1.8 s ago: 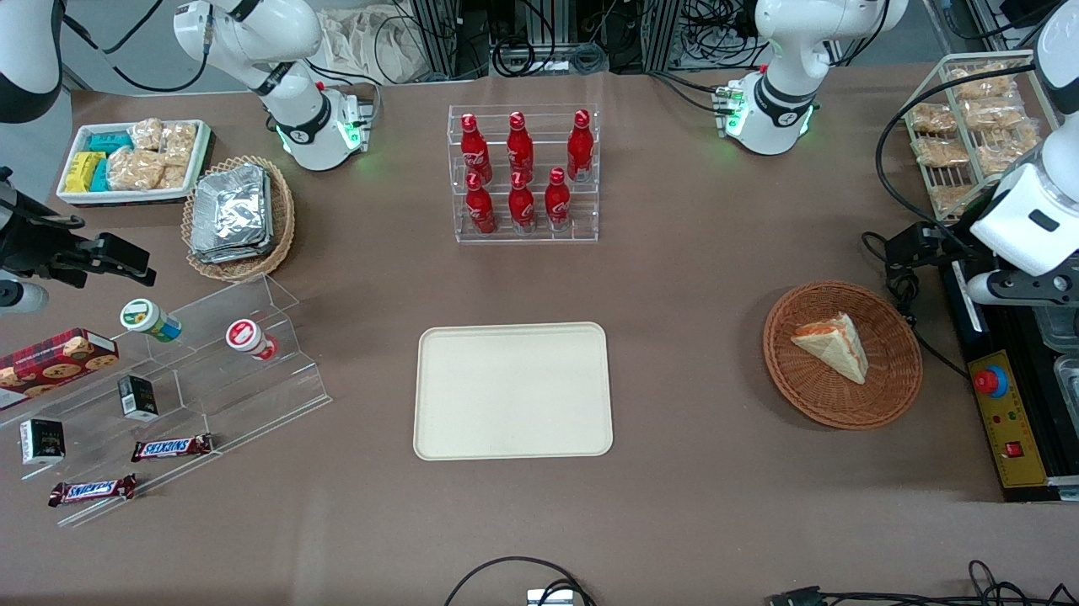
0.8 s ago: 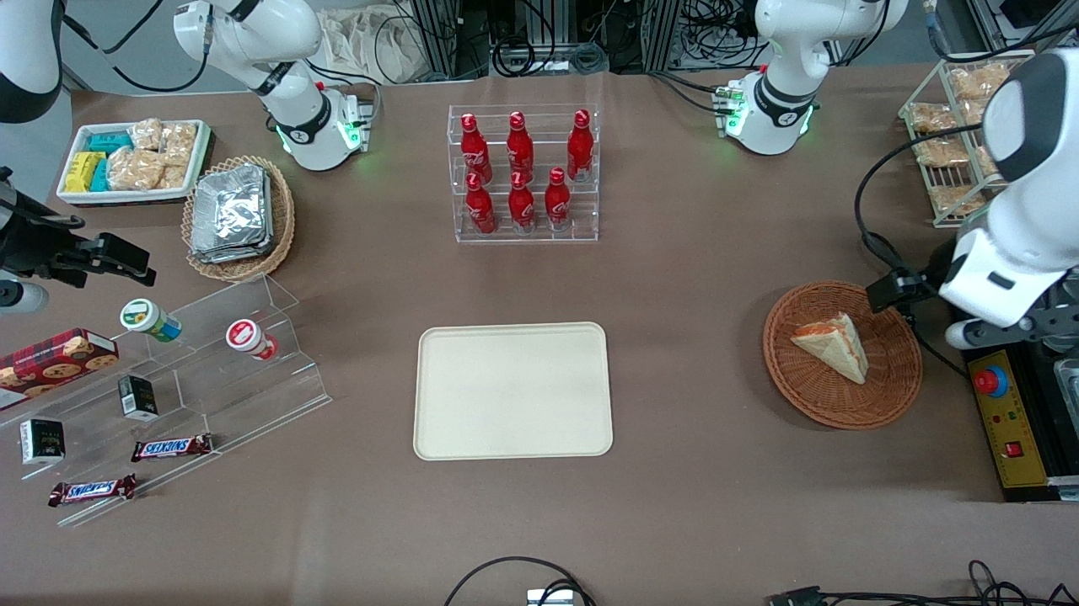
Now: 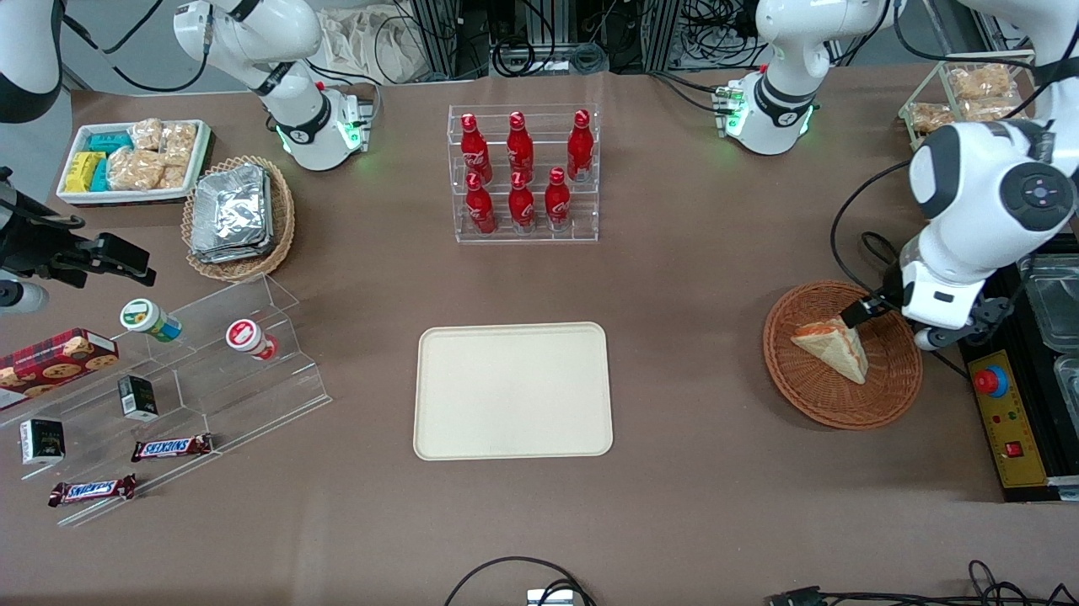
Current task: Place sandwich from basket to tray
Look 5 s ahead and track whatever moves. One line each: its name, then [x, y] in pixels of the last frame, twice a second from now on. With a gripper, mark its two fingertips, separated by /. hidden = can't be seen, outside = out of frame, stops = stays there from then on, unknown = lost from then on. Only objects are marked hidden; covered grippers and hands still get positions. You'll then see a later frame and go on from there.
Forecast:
triangular sandwich: [834, 345] [834, 345] [834, 345] [834, 345] [834, 345] [834, 348] [836, 351] [835, 354] [833, 365] [839, 373] [766, 378]
gripper: [848, 323]/[893, 300] [852, 327]/[889, 301] [838, 342]/[866, 310] [824, 351]/[848, 319] [816, 351]/[839, 320] [823, 344]/[832, 332] [829, 336]/[838, 330] [832, 333]/[842, 332] [831, 345]/[841, 347] [842, 346]/[854, 348] [779, 354]/[791, 356]

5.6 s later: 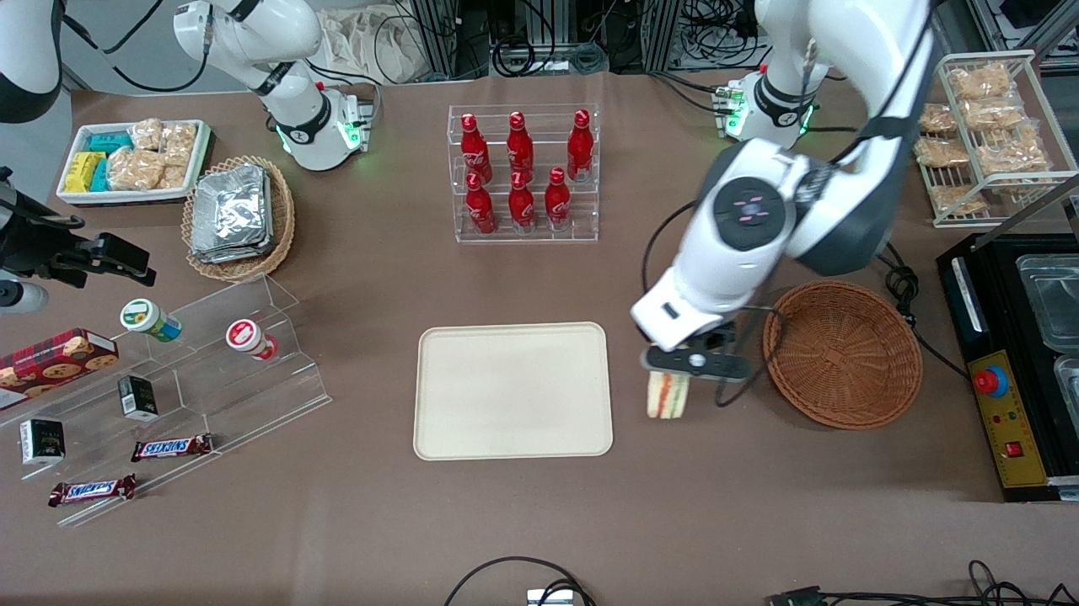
triangular sandwich: [668, 384] [629, 386] [591, 388] [570, 386] stops
gripper: [666, 348]/[678, 349] [596, 361]/[606, 362] [572, 366]/[582, 366] [569, 369]/[580, 370] [558, 363]/[572, 364] [548, 365]/[585, 365] [558, 384]/[606, 377] [622, 407]/[676, 390] [721, 411]/[782, 394] [804, 387]/[869, 375] [856, 363]/[922, 354]

